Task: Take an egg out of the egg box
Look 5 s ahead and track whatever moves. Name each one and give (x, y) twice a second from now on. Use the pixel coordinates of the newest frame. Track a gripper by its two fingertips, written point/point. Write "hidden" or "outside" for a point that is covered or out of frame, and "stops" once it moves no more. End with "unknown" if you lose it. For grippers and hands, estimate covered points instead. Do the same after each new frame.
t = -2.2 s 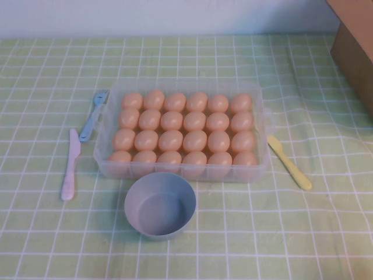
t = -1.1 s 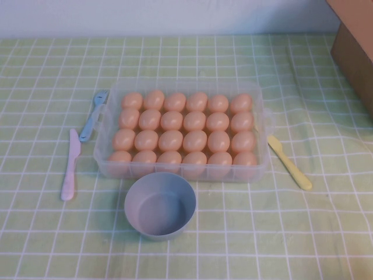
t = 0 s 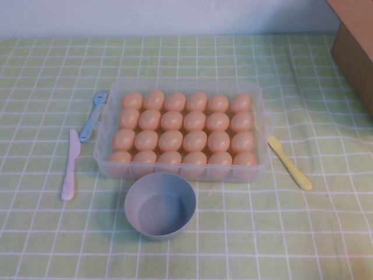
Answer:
robot's left gripper: outside (13, 211)/(13, 211) (57, 173)/(57, 173) (119, 143)/(119, 143) (120, 146)/(120, 146) (121, 140)/(121, 140) (119, 135)/(129, 144) (120, 122)/(132, 135) (117, 123)/(135, 140) (115, 128)/(132, 145) (116, 126)/(133, 143)

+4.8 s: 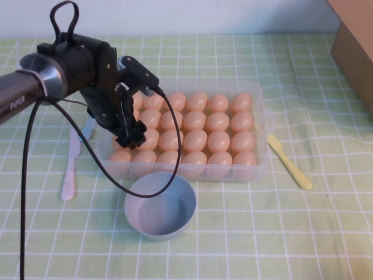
brown egg: (124, 141) (124, 141) (124, 141) (124, 141) (123, 142) hidden hidden hidden (145, 205) stops
robot's left gripper: (116, 126)/(133, 143) (116, 126)/(134, 143) (116, 133)/(133, 150) (118, 133)/(134, 150) (119, 135)/(132, 148) (107, 111)/(121, 125) (135, 148)/(148, 168) (149, 199)/(161, 217) (143, 197)/(156, 213) (144, 196)/(159, 214) (141, 170)/(163, 193)

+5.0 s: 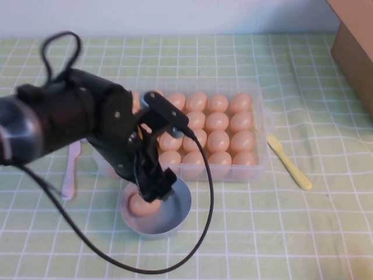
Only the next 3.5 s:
brown egg: (145, 203) (144, 212) (144, 219) stops
robot's left gripper: (141, 170)/(163, 193) (127, 140)/(129, 141) (95, 181)/(95, 181) (81, 191)/(82, 191) outside outside (8, 269)/(8, 269) (8, 269)/(8, 269)

